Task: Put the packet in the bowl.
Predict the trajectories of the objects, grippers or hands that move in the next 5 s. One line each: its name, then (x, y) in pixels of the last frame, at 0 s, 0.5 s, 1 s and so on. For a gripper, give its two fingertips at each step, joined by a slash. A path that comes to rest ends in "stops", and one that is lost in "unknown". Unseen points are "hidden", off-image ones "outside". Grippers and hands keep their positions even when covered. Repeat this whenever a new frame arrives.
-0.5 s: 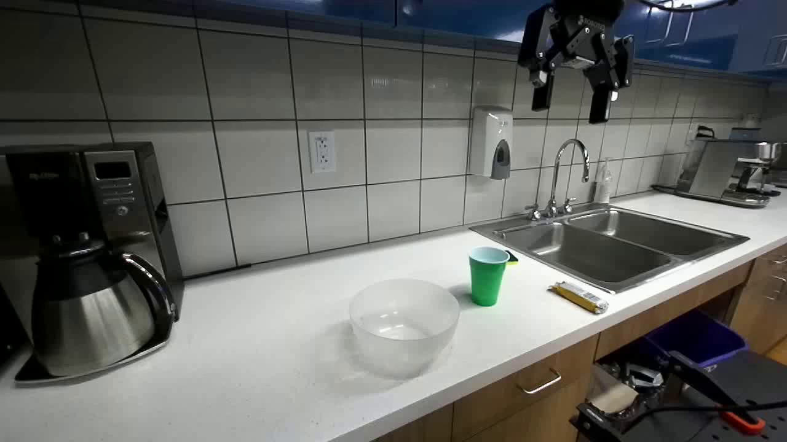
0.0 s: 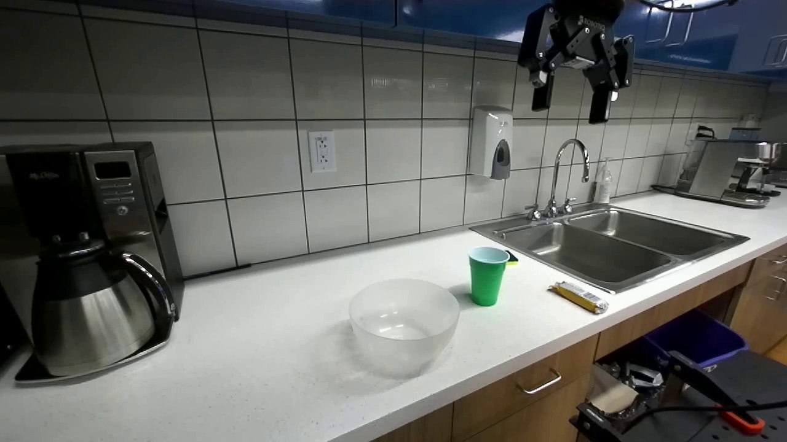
gripper: (593, 123)/(543, 111) (588, 145)/(539, 136) (602, 187)/(557, 183) (611, 206)/(576, 205) (609, 223)/(582, 226) (606, 245)/(580, 251) (600, 257)/(575, 264) (600, 259)/(574, 266) (607, 275)/(582, 285) (597, 284)/(575, 296) (590, 287)/(570, 299)

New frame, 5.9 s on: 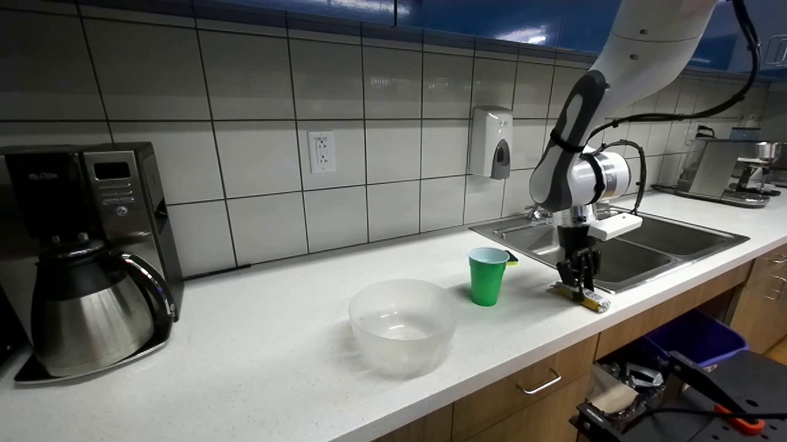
yellow snack packet: (580, 297) (583, 274) (585, 250) (552, 247) (514, 247) (483, 256) (460, 275) (441, 295) (424, 311) (409, 322) (396, 331)
gripper: (590, 296)/(581, 301) (590, 290)/(581, 295) (591, 250)/(582, 255) (575, 233)/(565, 239) (526, 239)/(516, 246) (484, 251)/(474, 260) (467, 268)/(457, 280) (447, 289)/(438, 302) (431, 303)/(422, 317) (425, 292)/(408, 316) (441, 255)/(417, 278)

